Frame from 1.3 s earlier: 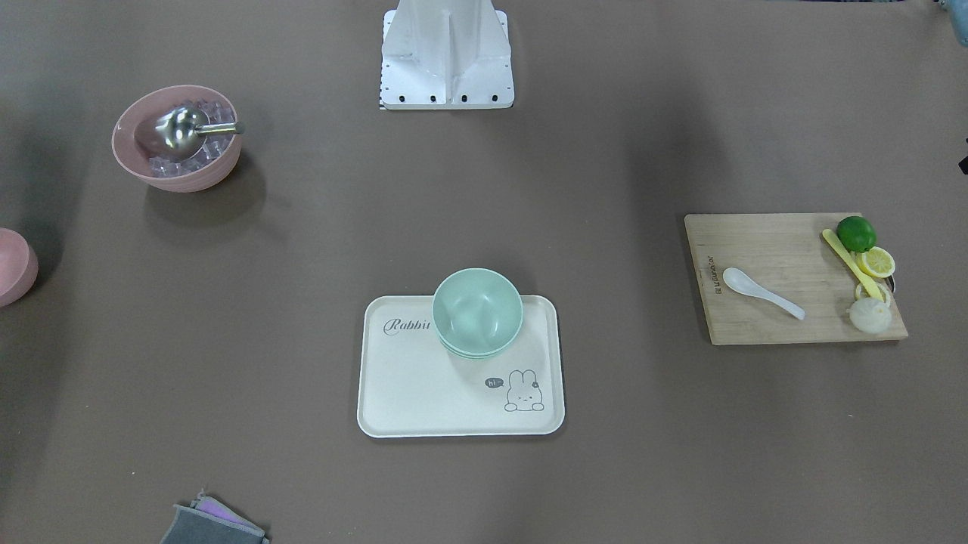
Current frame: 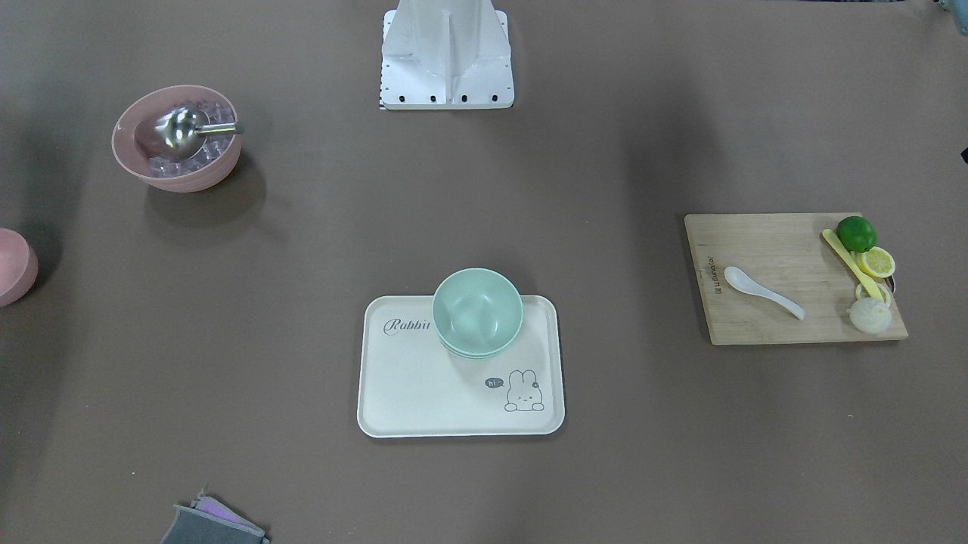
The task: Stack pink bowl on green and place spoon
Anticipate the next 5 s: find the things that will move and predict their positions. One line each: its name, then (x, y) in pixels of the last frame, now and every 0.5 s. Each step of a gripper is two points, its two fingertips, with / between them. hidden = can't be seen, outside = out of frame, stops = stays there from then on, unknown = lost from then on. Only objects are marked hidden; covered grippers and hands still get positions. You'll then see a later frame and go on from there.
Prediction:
small pink bowl: (0, 267) (0, 267) (0, 267) (0, 267) (0, 267) (0, 267) (0, 267) (0, 267) (18, 278) (67, 298) (232, 286)
robot's left gripper: outside/(966, 160) outside/(964, 146) outside/(963, 140) outside/(962, 152) outside/(926, 169) (936, 191)/(883, 186) (934, 193)/(880, 188) (933, 191)/(879, 186) (932, 191)/(879, 187) (910, 210)/(859, 208) (851, 246)/(806, 253)
robot's right gripper: outside outside outside outside outside outside outside outside outside (27, 306)/(24, 306) (184, 296)/(181, 295)

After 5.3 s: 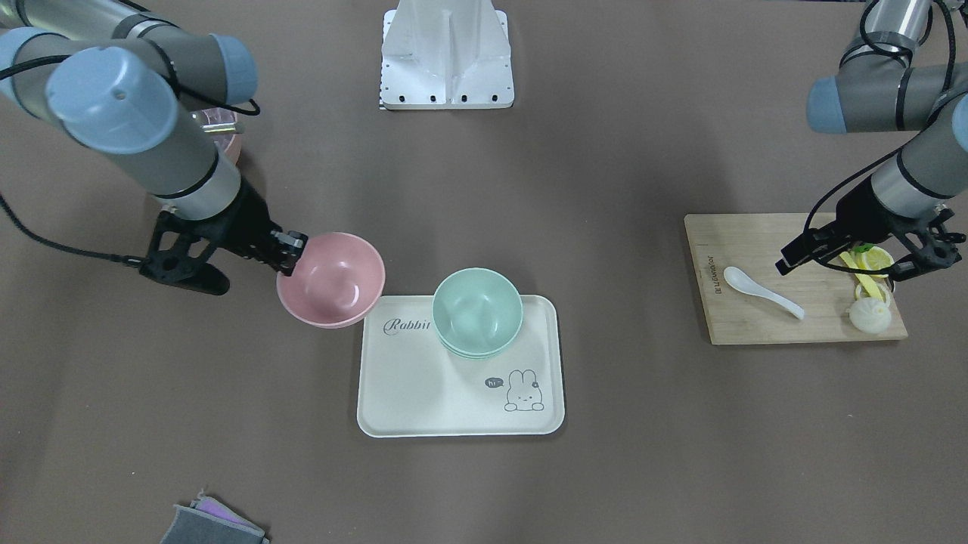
small pink bowl: (330, 280) (391, 285) (452, 290) (484, 294) (487, 297) (488, 298) (488, 298) (486, 301) stops
white soup spoon: (761, 292) (761, 292) (761, 292) (761, 292) (761, 292) (761, 290) (750, 289) (676, 289) (602, 290) (532, 291) (508, 305)
robot's left gripper: (821, 258)/(782, 269) (802, 263)/(763, 282) (799, 271)/(759, 291) (797, 270)/(758, 292) (786, 274)/(752, 298) (777, 283)/(749, 304) (767, 291)/(757, 299) (736, 291)/(729, 296) (643, 300)/(635, 306) (536, 294)/(527, 300) (504, 300)/(494, 305)
robot's right gripper: (289, 272)/(286, 272) (386, 269)/(383, 268) (432, 279)/(430, 278) (444, 285)/(442, 285) (447, 286)/(445, 285) (448, 286)/(446, 285) (451, 287)/(447, 285) (448, 292)/(404, 279) (313, 289)/(259, 277) (211, 295)/(157, 288) (188, 298)/(134, 290)

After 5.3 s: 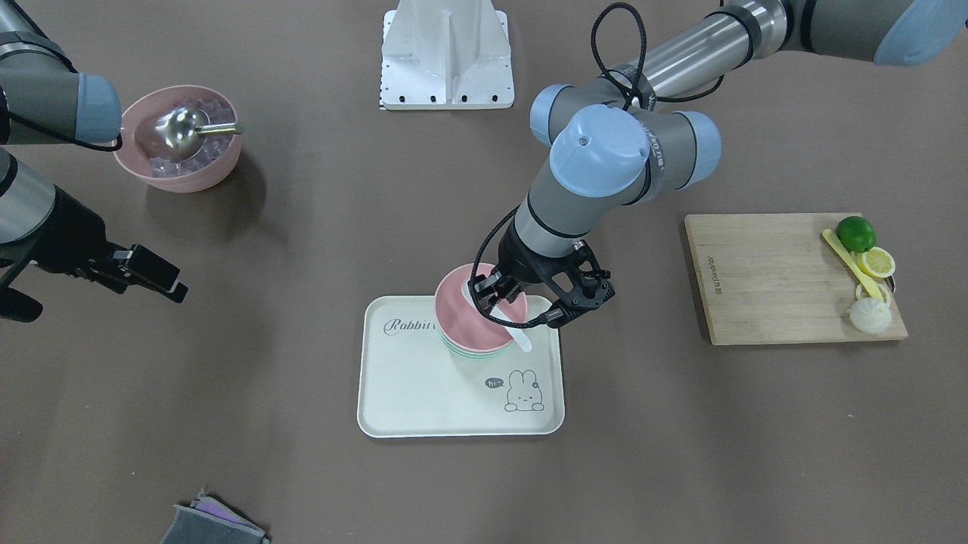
robot's left gripper: (507, 299)/(490, 306) (600, 265)/(556, 290) (754, 221)/(702, 234) (938, 199)/(872, 197) outside/(952, 191) outside outside outside stops
robot's right gripper: (182, 297)/(128, 289) (168, 297)/(115, 288) (80, 295)/(23, 292) outside outside outside outside outside stops

